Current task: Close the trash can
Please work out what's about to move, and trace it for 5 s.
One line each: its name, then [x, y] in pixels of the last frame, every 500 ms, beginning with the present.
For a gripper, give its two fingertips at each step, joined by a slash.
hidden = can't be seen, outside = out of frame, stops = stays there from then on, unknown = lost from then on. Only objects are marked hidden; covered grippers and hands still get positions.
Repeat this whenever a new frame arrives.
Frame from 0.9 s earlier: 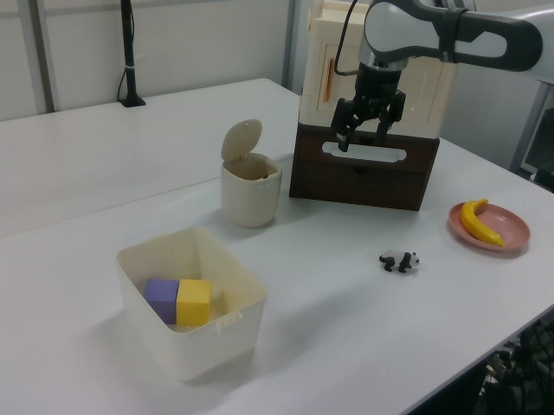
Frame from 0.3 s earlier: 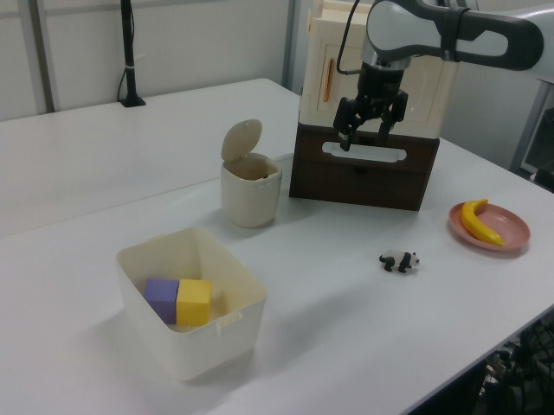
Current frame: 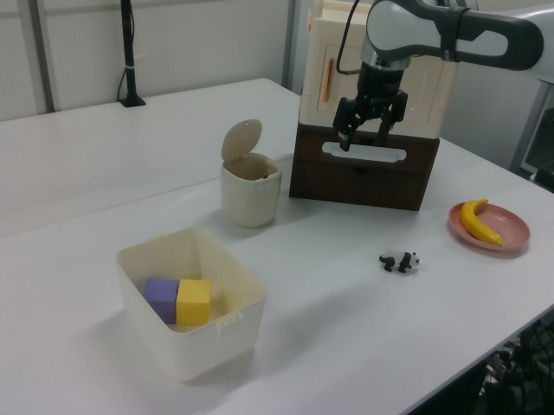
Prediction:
gripper: [379, 141]/[345, 148] [361, 149]/[350, 151] [333, 133]/[333, 133] [287, 116]/[287, 116] [268, 110]/[268, 110] [261, 104]/[261, 104] [248, 106]/[248, 106] [246, 110]/[246, 110] [244, 117]/[243, 117] [242, 124]/[242, 124] [249, 135]/[249, 135]

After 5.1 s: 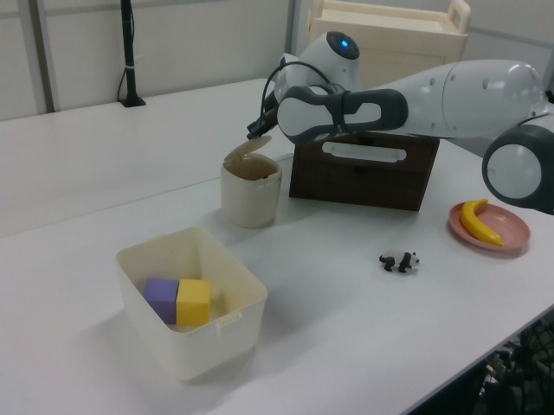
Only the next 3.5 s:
cream trash can lid: [248, 149] [250, 156] [251, 165] stops
gripper: [251, 138]/[251, 139] [258, 148]/[258, 148] [261, 164]/[261, 164] [262, 169]/[262, 169] [262, 170]/[262, 170] [264, 167]/[264, 167] [303, 137]/[289, 144] [368, 124]/[343, 134]

